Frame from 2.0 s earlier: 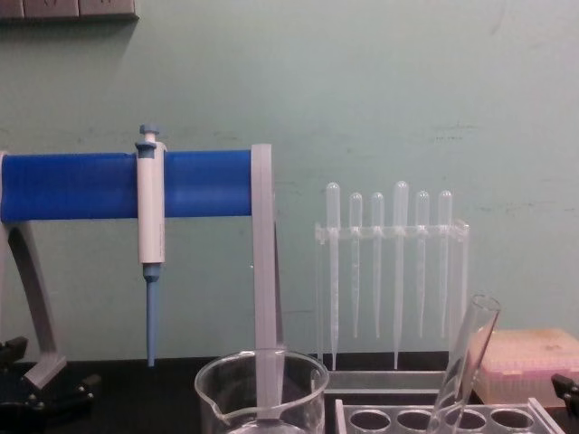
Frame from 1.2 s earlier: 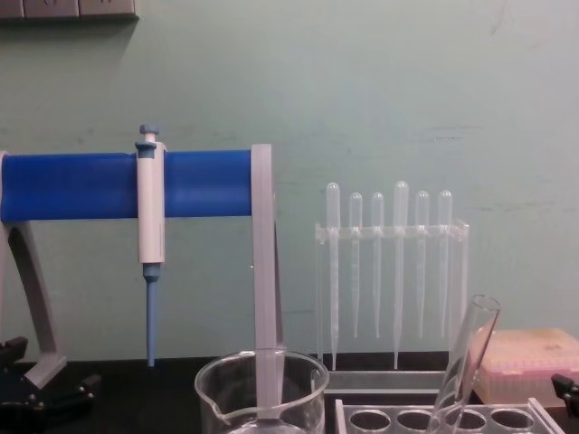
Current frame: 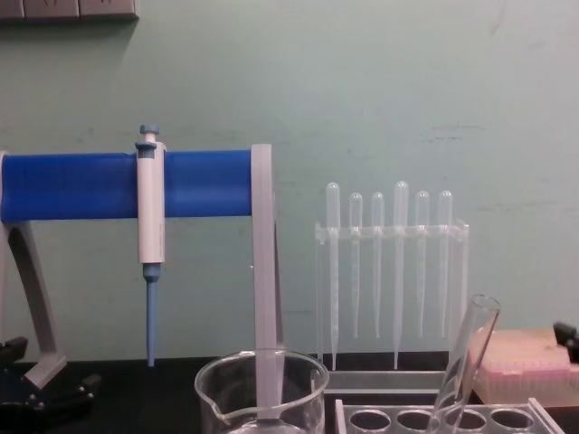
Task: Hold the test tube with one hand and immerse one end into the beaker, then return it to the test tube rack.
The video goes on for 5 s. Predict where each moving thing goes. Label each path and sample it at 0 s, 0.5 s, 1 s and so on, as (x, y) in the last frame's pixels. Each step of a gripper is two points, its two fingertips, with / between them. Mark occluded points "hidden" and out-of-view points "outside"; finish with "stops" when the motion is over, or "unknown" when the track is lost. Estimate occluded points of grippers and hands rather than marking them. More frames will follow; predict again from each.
glass test tube: (453, 400) (453, 400) (453, 400) (453, 400) (453, 400) (453, 400) (453, 400) (453, 400) (456, 396) (453, 389) (436, 329)
robot's right gripper: (562, 343)/outside outside outside (557, 399)/(547, 335) (501, 386)/(504, 334) (448, 385)/(460, 337) (427, 375)/(446, 330) (429, 369)/(443, 335) (438, 357)/(442, 345) (437, 347)/(440, 336) (416, 289)/(417, 279)

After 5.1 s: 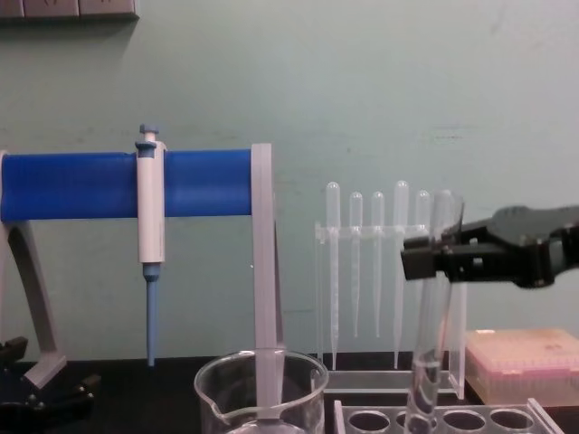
glass test tube: (432, 316) (426, 274) (428, 264) stops
robot's right gripper: (412, 271)/(413, 262) (403, 221)/(405, 214) (404, 207)/(405, 199) stops

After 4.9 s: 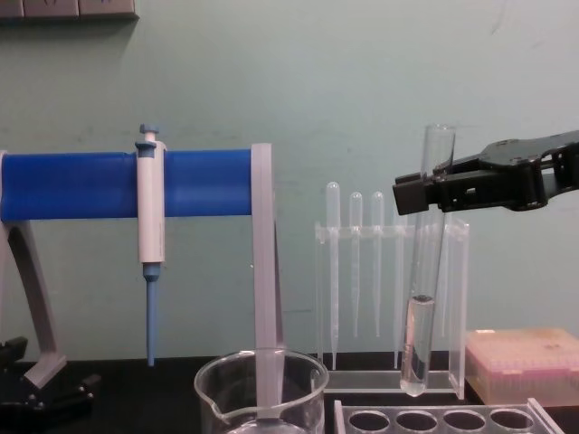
glass test tube: (427, 260) (427, 260) (427, 260) (412, 241) (336, 194) (289, 241) (275, 297) (276, 328) (278, 348) (280, 368) (280, 371)
robot's right gripper: (404, 202)/(405, 195) (404, 202)/(405, 196) (404, 202)/(405, 196) (397, 192)/(398, 186) (314, 124)/(316, 119) (257, 182)/(260, 176) (249, 240)/(252, 231) (250, 296)/(253, 285) (252, 333)/(254, 319) stops

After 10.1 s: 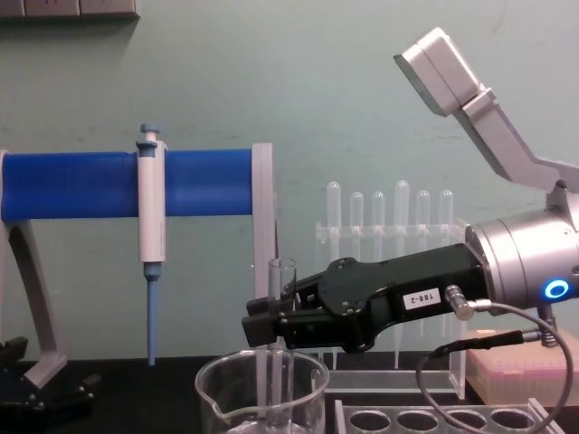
glass test tube: (280, 371) (280, 371) (278, 340) (281, 263) (307, 198) (369, 202) (430, 244) (443, 278) (453, 307) (458, 325) (455, 346)
robot's right gripper: (253, 332)/(255, 319) (253, 332)/(256, 319) (254, 306)/(256, 294) (258, 215)/(261, 205) (281, 140)/(282, 131) (355, 141)/(354, 132) (417, 194)/(415, 184) (430, 231)/(429, 219) (436, 256)/(435, 244) (439, 271)/(439, 258) (436, 295)/(436, 282)

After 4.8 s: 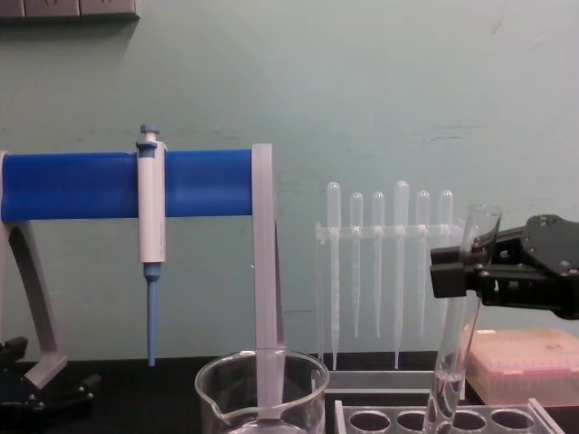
glass test tube: (459, 335) (449, 361) (442, 377) (438, 386) (447, 395) (445, 401) stops
robot's right gripper: (440, 282)/(439, 269) (427, 319)/(427, 305) (418, 339)/(418, 325) (413, 350)/(414, 336) (411, 351)/(413, 332) (405, 337)/(411, 292) (424, 234)/(451, 193) (483, 262)/(543, 231) (491, 306)/(559, 279) stops

